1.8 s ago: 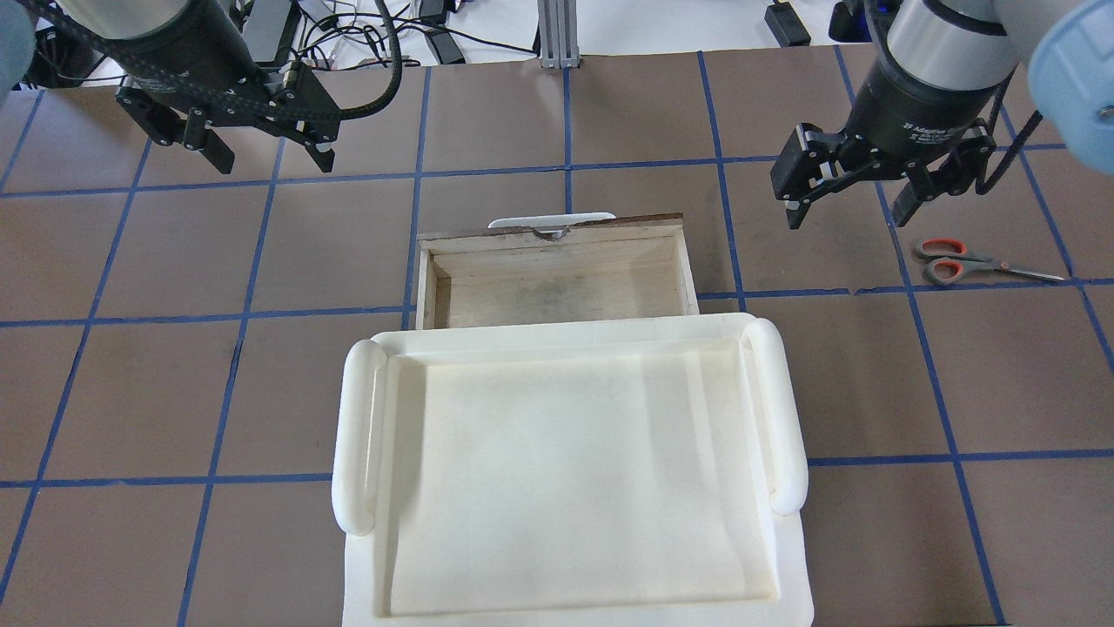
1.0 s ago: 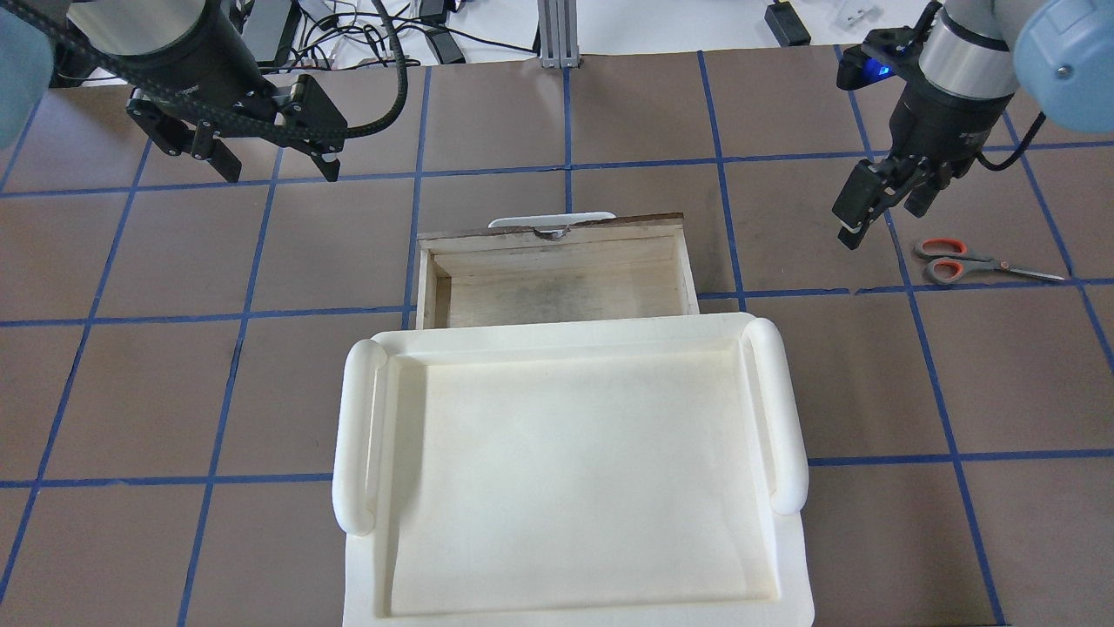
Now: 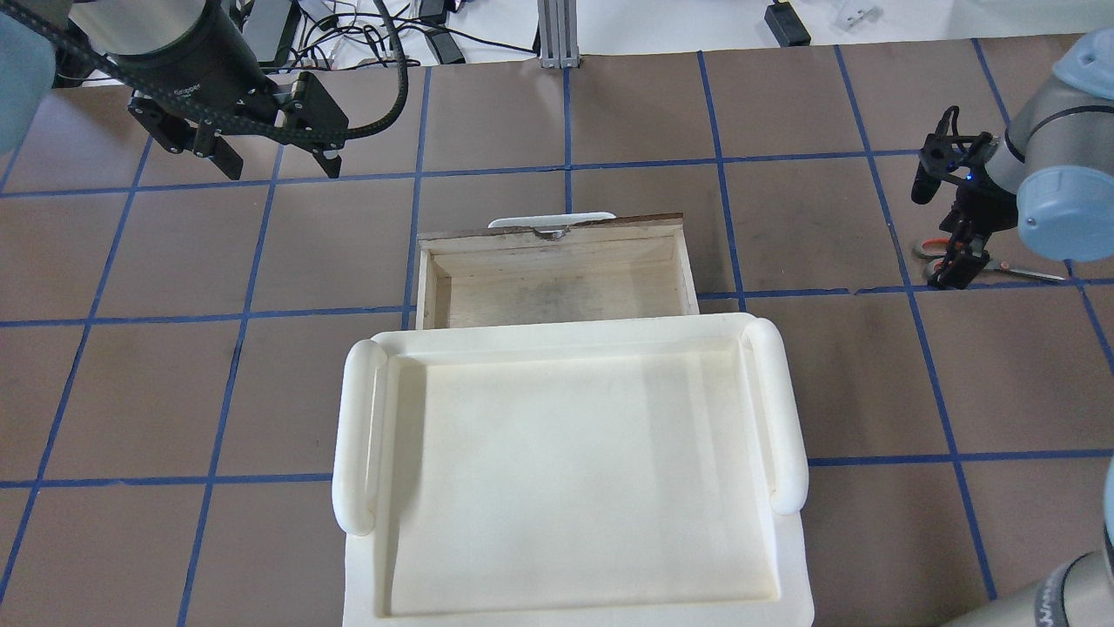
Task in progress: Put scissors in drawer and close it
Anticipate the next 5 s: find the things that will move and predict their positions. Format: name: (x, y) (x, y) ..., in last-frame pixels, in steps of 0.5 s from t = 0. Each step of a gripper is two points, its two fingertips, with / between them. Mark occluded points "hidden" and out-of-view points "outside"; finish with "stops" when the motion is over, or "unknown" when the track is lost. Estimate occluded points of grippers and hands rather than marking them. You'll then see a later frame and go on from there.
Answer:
orange-handled scissors: (980, 263) (980, 263) (980, 263) (980, 264) (980, 266) (981, 268) (992, 260) (983, 231) (916, 218) (851, 216) (699, 249)
robot's right gripper: (938, 281)/(950, 229) (987, 293)/(984, 239) (997, 287)/(985, 240) (999, 286)/(987, 245) (997, 282)/(989, 250) (996, 277)/(993, 259) (1007, 269)/(1003, 253) (1003, 243)/(998, 225) (940, 227)/(934, 206) (813, 236)/(809, 214) (712, 259)/(710, 237)

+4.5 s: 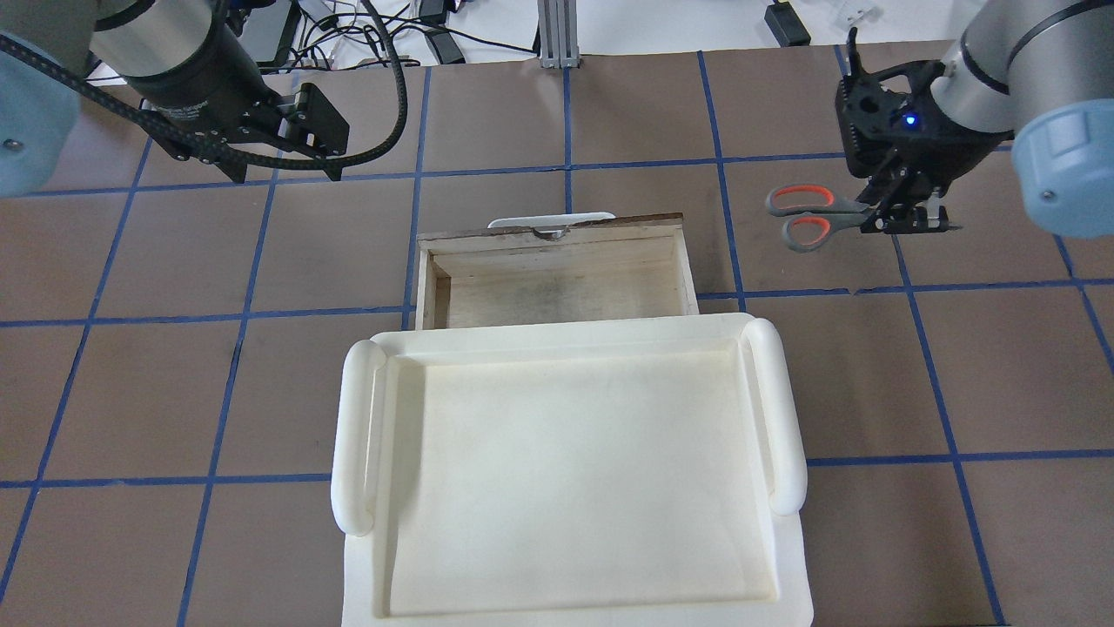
orange-handled scissors: (849, 216) (696, 249) (640, 269) (594, 287) (548, 305) stops
robot's left gripper: (246, 178)/(334, 175) (245, 186)/(332, 186) (249, 186)/(335, 188) (245, 188)/(331, 189) (240, 186)/(326, 187) (241, 189)/(327, 189) (239, 188)/(326, 188) (240, 186)/(326, 186) (242, 170)/(328, 171) (241, 131)/(328, 131) (280, 150)/(361, 150)
robot's right gripper: (811, 236)/(807, 214) (710, 259)/(708, 237) (611, 289)/(608, 267) (564, 309)/(559, 288) (565, 315)/(560, 295) (567, 322)/(559, 289) (569, 322)/(559, 272) (613, 272)/(612, 213) (686, 238)/(713, 169) (718, 227)/(786, 175) (741, 193)/(833, 157)

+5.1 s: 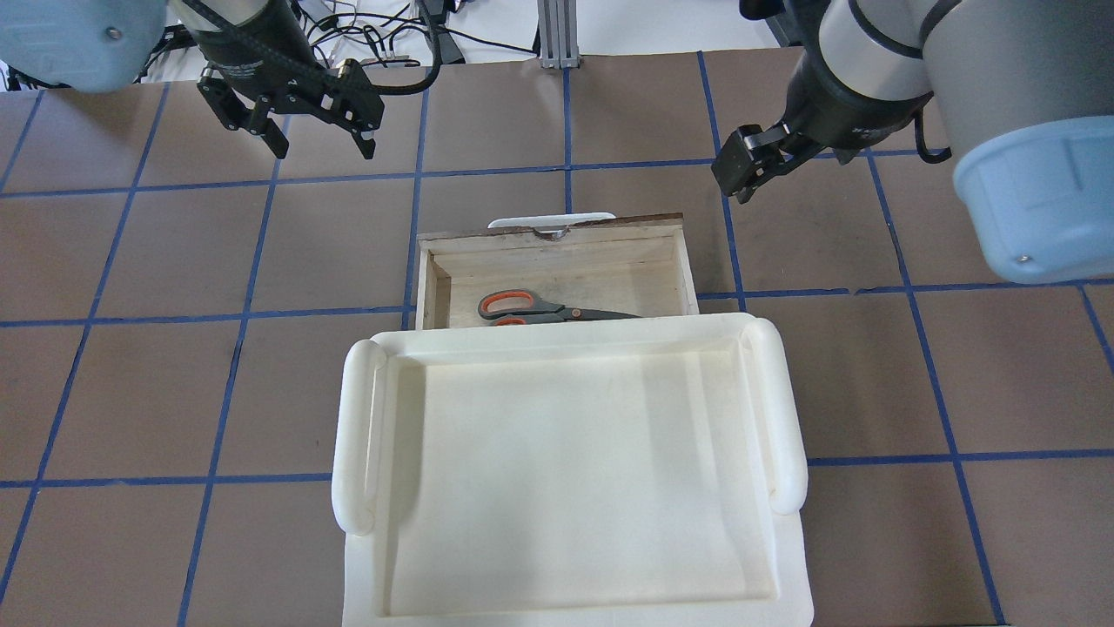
robot's left gripper: (289, 153)/(369, 152) (369, 160)/(441, 161) (425, 183)/(491, 183) (453, 191)/(516, 190) (467, 200)/(529, 198) (478, 210)/(539, 206) (479, 220)/(540, 215) (479, 230)/(541, 224) (476, 236)/(539, 229) stops
robot's right gripper: (741, 191)/(834, 157) (747, 197)/(848, 180) (757, 213)/(863, 207) stops

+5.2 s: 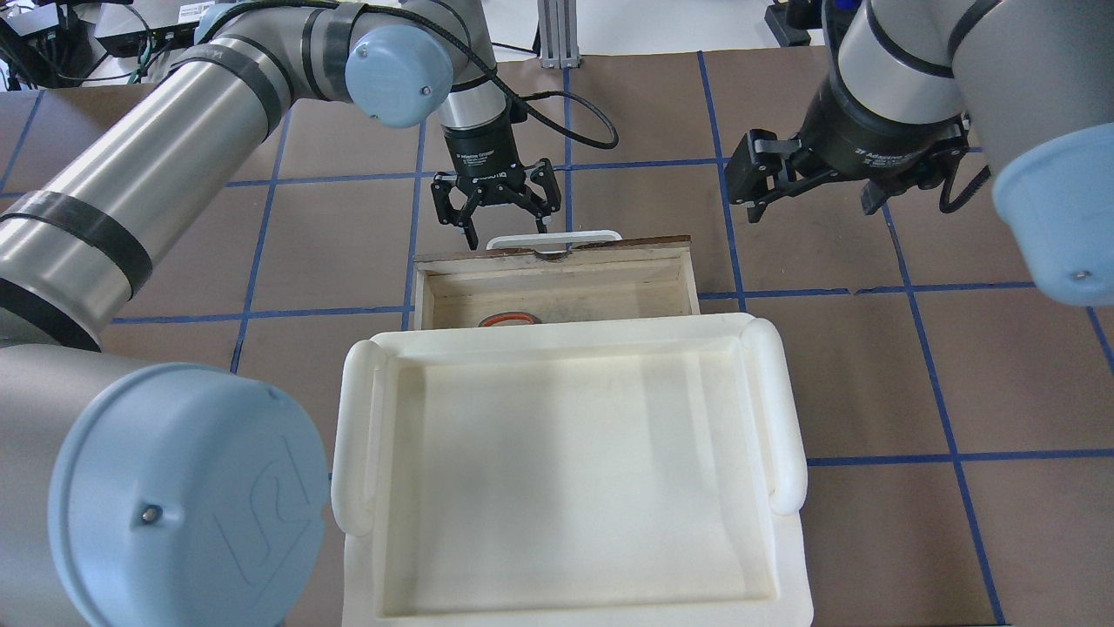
wooden drawer with white handle: (555, 313) (555, 332) (555, 350) (557, 365) (558, 383) (559, 401) hidden hidden hidden hidden hidden
robot's left gripper: (477, 248)/(541, 240) (473, 259)/(539, 252) (469, 272)/(536, 266) (467, 287)/(535, 281) (470, 302)/(539, 297) (466, 320)/(536, 315) (463, 334)/(534, 330) (465, 343)/(537, 340) (465, 336)/(537, 332) (422, 249)/(494, 242) (314, 166)/(397, 161)

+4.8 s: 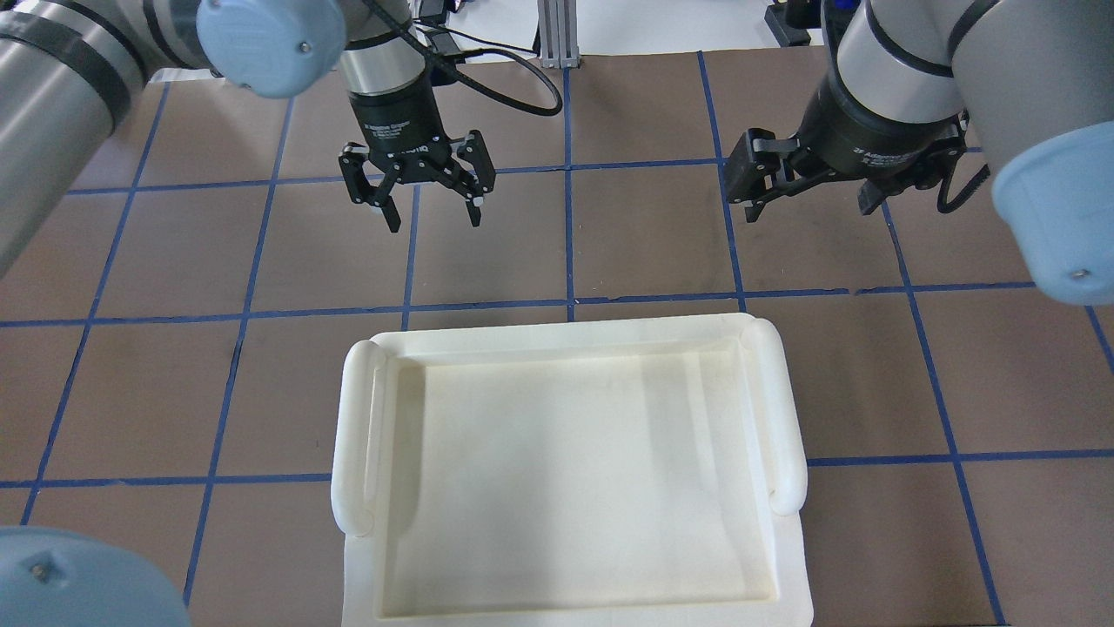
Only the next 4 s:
robot's left gripper: (359, 195)/(437, 189) (278, 144)/(367, 140) (248, 155)/(340, 154) (248, 163)/(340, 161) (248, 163)/(340, 161) (246, 171)/(339, 169) stops

